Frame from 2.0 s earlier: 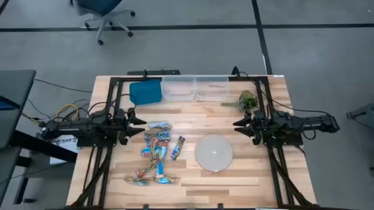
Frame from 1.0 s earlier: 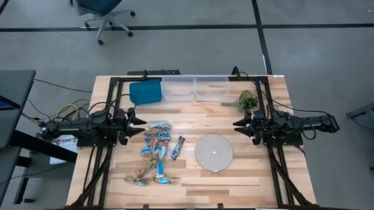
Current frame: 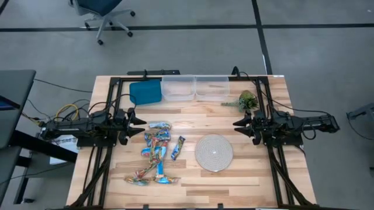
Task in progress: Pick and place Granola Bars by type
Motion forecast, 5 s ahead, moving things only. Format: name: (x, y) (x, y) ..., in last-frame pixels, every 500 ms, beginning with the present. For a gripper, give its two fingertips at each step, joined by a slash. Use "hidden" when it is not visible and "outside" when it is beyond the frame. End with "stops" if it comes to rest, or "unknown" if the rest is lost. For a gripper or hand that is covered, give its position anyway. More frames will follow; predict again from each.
robot's left gripper: (147, 123)/(145, 130) (147, 125)/(145, 128) (145, 121)/(145, 125) (152, 122)/(154, 127) (154, 122)/(156, 128) (159, 123)/(161, 129) (160, 121)/(162, 130) (160, 122)/(161, 131) (158, 120)/(160, 126) (158, 122)/(158, 124) (158, 122)/(158, 123)

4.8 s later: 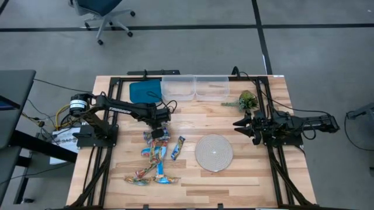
light blue granola bar: (160, 125) (159, 121) (154, 103) (141, 91) (138, 92) (139, 94) (140, 96) stops
robot's left gripper: (158, 122)/(158, 123) (159, 121)/(159, 121) (153, 104)/(154, 104) (140, 86)/(140, 86) (137, 89)/(138, 89) (134, 94)/(134, 94) (133, 93)/(136, 92) (137, 86)/(140, 86) (147, 111)/(149, 113) (141, 147)/(140, 151) (128, 171)/(126, 174)

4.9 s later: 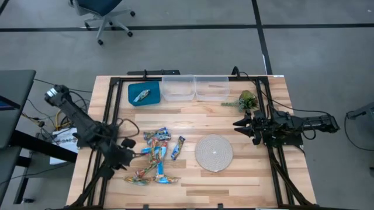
blue and gold granola bar: (137, 181) (137, 181) (137, 181) (137, 181) (137, 177) (136, 173) (144, 141) (154, 101) (148, 89) (146, 93) (146, 94)
robot's left gripper: (129, 168)/(127, 171) (128, 178)/(125, 183) (135, 177)/(132, 184) (137, 177)/(135, 185) (135, 181)/(134, 184) (135, 177)/(134, 179) (150, 147)/(150, 149) (156, 103)/(158, 104) (148, 90)/(150, 90) (147, 92)/(148, 92) (144, 92)/(146, 93)

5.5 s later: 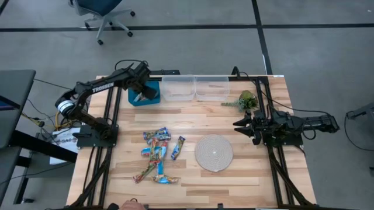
blue and gold granola bar: (165, 180) (165, 180) (165, 180) (165, 180) (165, 180) (165, 180) (165, 180) (165, 180) (165, 180) (171, 158) (174, 132)
robot's left gripper: (144, 91)/(147, 93) (148, 92)/(151, 95) (154, 124)/(155, 128) (153, 154)/(151, 159) (161, 174)/(159, 182) (169, 175)/(167, 182) (171, 178)/(168, 185) (170, 178)/(168, 184) (168, 182)/(167, 184) (176, 168)/(175, 171) (179, 131)/(179, 133)

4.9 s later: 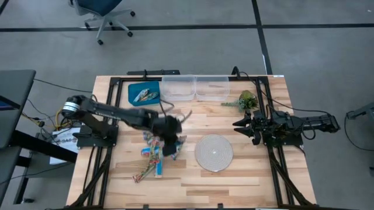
blue and gold granola bar: (175, 140) (165, 106) (152, 90) (149, 91) stops
robot's left gripper: (179, 139)/(180, 141) (168, 102)/(169, 103) (148, 83)/(149, 84) (145, 86)/(147, 87) (147, 90)/(149, 92) (148, 88)/(152, 90) (156, 100)/(159, 104) (158, 132)/(157, 138) (151, 157)/(150, 163) (159, 160)/(161, 165) (156, 166)/(161, 169)

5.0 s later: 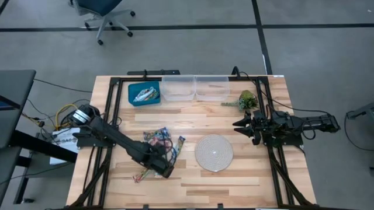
robot's left gripper: (156, 166)/(161, 169) (159, 172)/(164, 173) (157, 169)/(162, 170) (158, 166)/(163, 168) (157, 165)/(163, 167) (156, 166)/(162, 168) (158, 167)/(160, 168) (162, 163)/(164, 164) (166, 140)/(169, 141) (156, 105)/(159, 106) (141, 82)/(144, 83)

